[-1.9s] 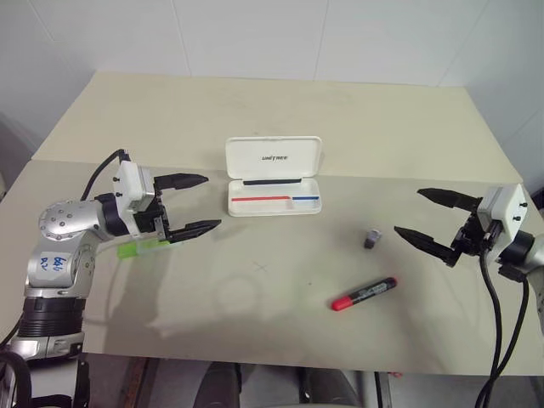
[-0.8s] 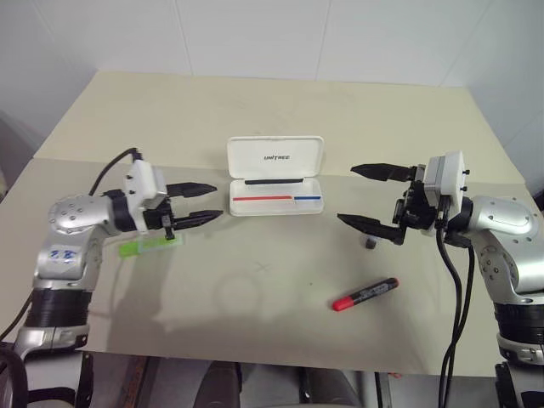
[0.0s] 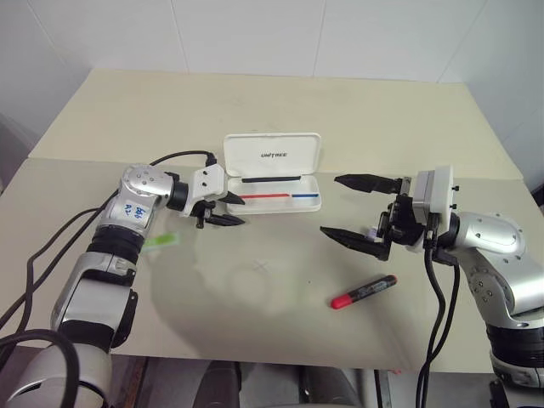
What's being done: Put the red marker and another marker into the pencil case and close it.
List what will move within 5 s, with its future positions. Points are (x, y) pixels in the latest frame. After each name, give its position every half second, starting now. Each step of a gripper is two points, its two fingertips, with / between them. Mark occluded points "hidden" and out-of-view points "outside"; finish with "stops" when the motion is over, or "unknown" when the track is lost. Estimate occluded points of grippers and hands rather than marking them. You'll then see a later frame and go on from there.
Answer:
white pencil case: (273, 175) (273, 175) (272, 174) (293, 207) (296, 234) (299, 235) (295, 234) stops
left gripper: (246, 203)/(246, 222) (246, 201)/(246, 219) (246, 209)/(248, 217) (258, 242)/(260, 250) (256, 268)/(256, 276) (261, 270)/(261, 278) (276, 264)/(270, 291) (272, 270)/(262, 316) (249, 233)/(239, 285) (216, 223)/(209, 274) (209, 219)/(204, 269)
right gripper: (334, 178)/(320, 228) (337, 176)/(320, 224) (343, 169)/(325, 218) (374, 192)/(353, 233) (387, 201)/(364, 239) (383, 196)/(360, 235) (381, 195)/(358, 234) (376, 210)/(361, 251) (365, 255)/(370, 302) (354, 270)/(368, 312) (353, 280)/(359, 295)

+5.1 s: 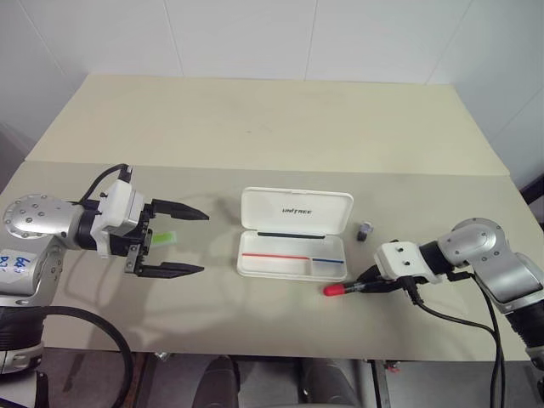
red and black marker: (359, 286) (369, 273) (313, 250) (290, 241) stops
green highlighter: (146, 245) (146, 245) (146, 245) (146, 245) (146, 245) (146, 245) (150, 242) (154, 240) (163, 232) (218, 243) (260, 251)
left gripper: (209, 218)/(205, 269) (207, 216)/(203, 265) (203, 213)/(201, 260) (191, 214)/(190, 260) (159, 219)/(159, 263) (128, 224)/(128, 267) (127, 224)/(127, 259) (136, 228)/(136, 253) (149, 226)/(148, 243) (202, 236)/(201, 254) (244, 244)/(240, 261)
right gripper: (353, 282)/(357, 291) (368, 269)/(372, 280) (315, 246)/(316, 257) (297, 222)/(296, 241) (308, 187)/(304, 224) (319, 152)/(312, 207) (324, 150)/(315, 205) (328, 151)/(318, 205) (333, 153)/(321, 206) (341, 164)/(328, 214) (350, 178)/(336, 225)

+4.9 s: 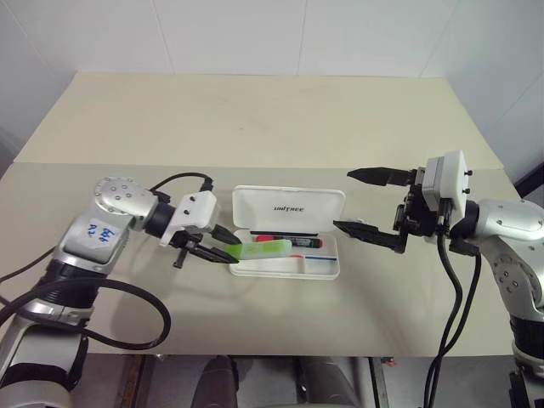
green highlighter: (258, 250) (264, 254) (268, 257) (272, 261) stops
small grey and black eraser: (360, 229) (360, 229) (360, 229) (360, 229) (360, 229) (360, 229) (357, 228) (375, 226) (367, 241) (335, 259) (325, 264)
left gripper: (242, 243)/(239, 261) (249, 246)/(246, 263) (258, 244)/(253, 267) (272, 235)/(262, 271) (263, 214)/(253, 257) (249, 198)/(244, 244) (247, 197)/(242, 243) (246, 197)/(242, 244) (246, 202)/(242, 250) (240, 212)/(235, 259) (239, 213)/(234, 260)
right gripper: (347, 174)/(332, 222) (365, 192)/(349, 238) (372, 196)/(355, 240) (371, 190)/(353, 234) (371, 202)/(346, 230) (367, 212)/(343, 228) (357, 213)/(339, 231) (373, 216)/(367, 231) (369, 236)/(365, 248) (338, 254)/(336, 266) (328, 252)/(327, 269)

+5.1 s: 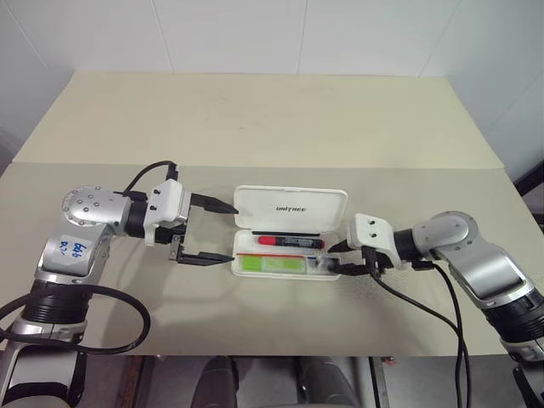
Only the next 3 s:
white pencil case: (294, 234) (294, 234) (294, 234) (294, 234) (293, 237) (290, 248) (290, 252)
left gripper: (239, 212)/(235, 259) (238, 210)/(234, 257) (232, 199)/(231, 231) (230, 182)/(229, 187) (241, 191)/(238, 196) (257, 225)/(256, 229) (267, 253)/(266, 258)
right gripper: (327, 251)/(326, 269) (327, 221)/(327, 261) (358, 193)/(352, 238) (374, 174)/(362, 218) (368, 175)/(356, 218) (365, 175)/(352, 218) (361, 176)/(348, 218)

